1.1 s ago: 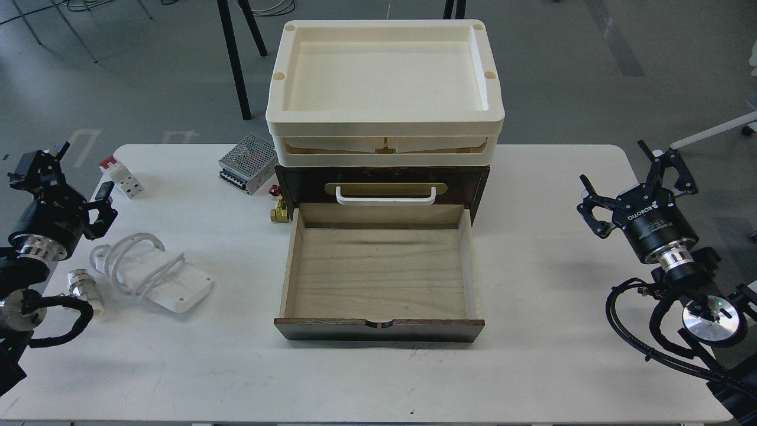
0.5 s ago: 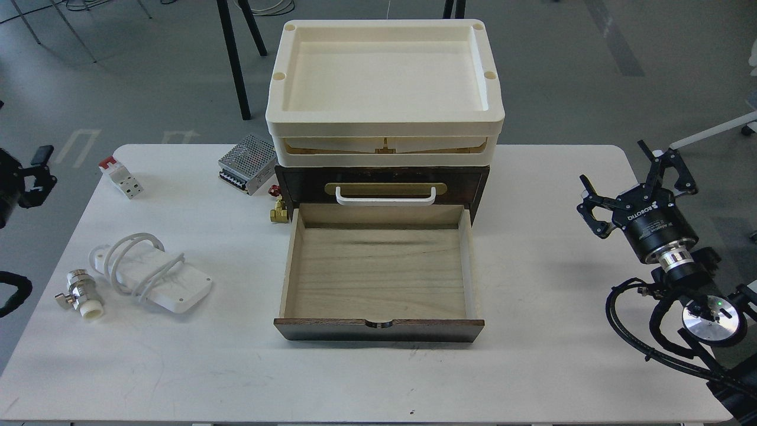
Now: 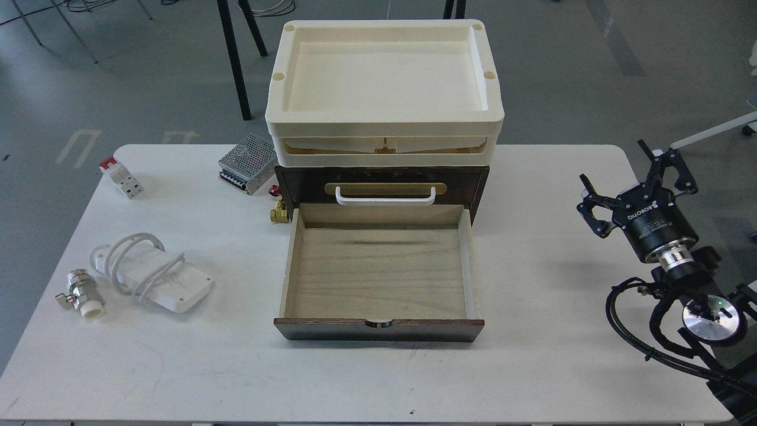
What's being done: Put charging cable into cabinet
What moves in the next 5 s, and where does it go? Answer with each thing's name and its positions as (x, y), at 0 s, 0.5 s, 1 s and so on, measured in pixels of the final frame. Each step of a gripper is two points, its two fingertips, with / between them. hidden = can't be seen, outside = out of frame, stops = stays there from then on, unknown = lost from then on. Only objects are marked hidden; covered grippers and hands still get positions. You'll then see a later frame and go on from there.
white power strip with coiled cable: (154, 273) (154, 273) (154, 273) (154, 273) (153, 273) (151, 269) (133, 247) (32, 172) hidden hidden (384, 83)
robot's left gripper: outside (76, 30)/(34, 34) (149, 198)/(108, 176) (146, 250)/(105, 232) (142, 258)/(116, 249) (123, 254)/(121, 254) (107, 229)/(106, 229) outside outside outside outside

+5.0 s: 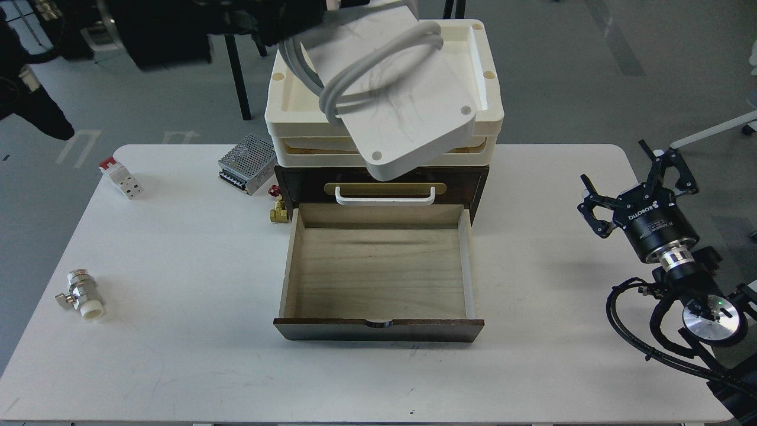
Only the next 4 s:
white power strip with coiled cable: (384, 83) (394, 148) (390, 199) (386, 249) (385, 247) (376, 249) (369, 253) (361, 260) (360, 260)
wooden drawer with dark front: (380, 273) (380, 273) (380, 273) (380, 273) (380, 273) (380, 273) (378, 275) (368, 284) (368, 284)
robot's left gripper: outside (393, 184)/(391, 182) (367, 202)/(366, 202) (361, 222)/(359, 221) (370, 226)/(368, 226) (367, 237)/(355, 236) (365, 251)/(342, 249) (341, 241)/(316, 238) (323, 225)/(299, 219)

